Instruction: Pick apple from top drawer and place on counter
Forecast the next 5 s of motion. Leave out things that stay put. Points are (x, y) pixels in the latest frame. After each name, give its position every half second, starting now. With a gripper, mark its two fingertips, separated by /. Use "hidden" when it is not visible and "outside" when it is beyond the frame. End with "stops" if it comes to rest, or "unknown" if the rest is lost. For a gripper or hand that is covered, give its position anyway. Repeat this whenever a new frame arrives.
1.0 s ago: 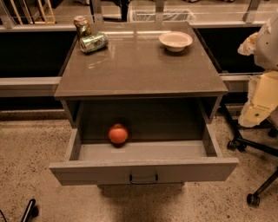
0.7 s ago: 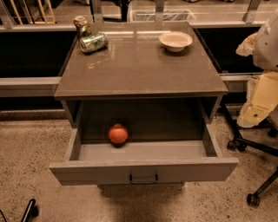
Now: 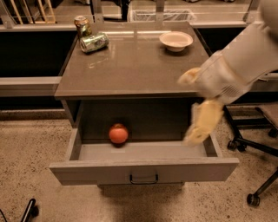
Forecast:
robot gripper: (184, 143)/(178, 82) (168, 148)/(164, 88) (161, 145)/(159, 85) (147, 137)/(150, 89) (133, 130)/(140, 94) (132, 131)/(138, 106) (128, 136)/(135, 113) (120, 136)/(129, 111) (114, 135)/(125, 112) (111, 139)/(120, 116) (108, 142)/(116, 119)

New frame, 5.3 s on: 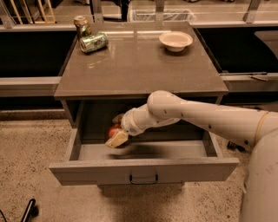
red apple: (118, 134) (118, 135) (119, 137) (121, 131) (131, 111) (143, 86) (143, 68) (135, 64) (132, 68) (132, 73) (132, 72)
robot gripper: (106, 144)/(113, 121) (108, 145)/(114, 125) (109, 144)/(115, 127) (111, 141)/(116, 121) (121, 123)/(124, 100) (134, 99)/(135, 75) (135, 78)/(135, 58) (124, 71)/(128, 54) (120, 73)/(126, 59) (120, 78)/(126, 64) (120, 78)/(126, 64)

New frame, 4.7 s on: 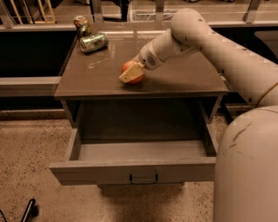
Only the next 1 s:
robot gripper: (120, 78)/(126, 64) (120, 78)/(128, 62) (119, 78)/(132, 54)

